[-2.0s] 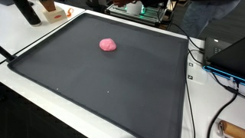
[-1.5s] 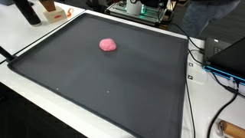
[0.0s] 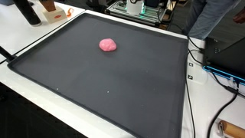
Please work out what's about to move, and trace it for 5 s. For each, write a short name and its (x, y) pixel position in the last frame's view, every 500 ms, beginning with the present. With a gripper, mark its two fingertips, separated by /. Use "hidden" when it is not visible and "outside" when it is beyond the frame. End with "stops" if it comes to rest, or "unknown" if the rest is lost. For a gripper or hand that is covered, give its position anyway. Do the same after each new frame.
thin wooden stick with black holder: hidden hidden hidden hidden hidden (95, 2) (94, 8) (92, 16) (90, 20) (88, 23) (87, 26)
gripper: outside outside outside outside outside outside (91, 3)/(92, 2) (91, 15)/(92, 14) (89, 20)/(90, 19) (87, 24)/(88, 22) (86, 27)/(86, 26)

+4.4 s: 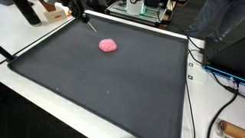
thin wooden stick with black holder: (88, 23) (87, 25) (85, 28) (84, 31) (86, 31) (92, 28) (100, 25) (104, 23) (105, 22) (110, 22) (120, 25)
gripper: (88, 23)/(88, 22) (86, 26)/(86, 25) (84, 28)/(85, 28) (83, 31)/(84, 30) (84, 30)/(85, 30) (90, 27)/(91, 26) (99, 23)/(101, 23) (101, 21)/(104, 21) (101, 21)/(104, 21) (109, 18)/(112, 19) (119, 22)/(121, 23)

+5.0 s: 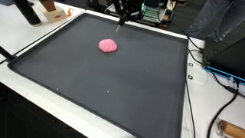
thin wooden stick with black holder: (120, 25) (125, 33) (127, 39) (126, 41) (125, 43) (123, 43) (119, 42) (115, 38) (112, 30) (111, 23) (109, 15)
gripper: (119, 22)/(121, 23) (125, 32)/(127, 33) (126, 38)/(128, 39) (127, 41)/(128, 43) (126, 42)/(127, 44) (123, 42)/(125, 44) (120, 41)/(121, 43) (115, 36)/(116, 38) (112, 28)/(114, 30) (109, 20)/(111, 21) (107, 11)/(109, 12)

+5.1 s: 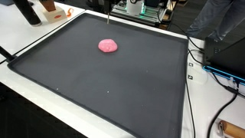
thin wooden stick with black holder: (108, 13) (108, 11) (108, 11) (109, 18) (109, 26) (109, 32) (108, 35) (108, 37) (108, 38) stops
gripper: (106, 10)/(109, 11) (106, 6)/(109, 7) (106, 6)/(109, 7) (108, 15)/(110, 15) (107, 24)/(109, 25) (107, 30)/(109, 30) (106, 33)/(108, 33) (106, 35)/(108, 36) (106, 37)/(108, 37) stops

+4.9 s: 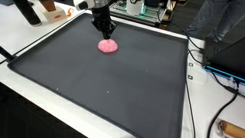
thin wooden stick with black holder: (108, 39) (108, 39) (107, 36) (106, 27) (108, 19) (110, 11) (111, 8) (111, 8) (104, 11) (98, 14) (91, 17)
gripper: (106, 38)/(108, 38) (106, 38)/(108, 38) (105, 34)/(107, 35) (104, 24)/(107, 25) (106, 13)/(108, 14) (108, 6)/(110, 7) (109, 4)/(111, 4) (109, 4)/(111, 4) (109, 4)/(111, 4) (96, 7)/(98, 7) (88, 16)/(89, 15)

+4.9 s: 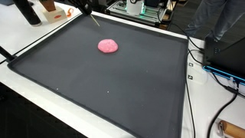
thin wooden stick with black holder: (91, 16) (89, 22) (87, 26) (86, 30) (86, 32) (85, 32) (85, 33) (86, 33) (88, 30) (91, 29) (94, 32)
gripper: (89, 14)/(90, 14) (86, 21)/(87, 21) (84, 26)/(85, 25) (84, 29)/(85, 28) (84, 31)/(85, 30) (83, 32)/(84, 31) (83, 32)/(83, 31) (83, 32)/(84, 31) (85, 30)/(86, 29) (86, 26)/(88, 25) (91, 29)/(93, 29)

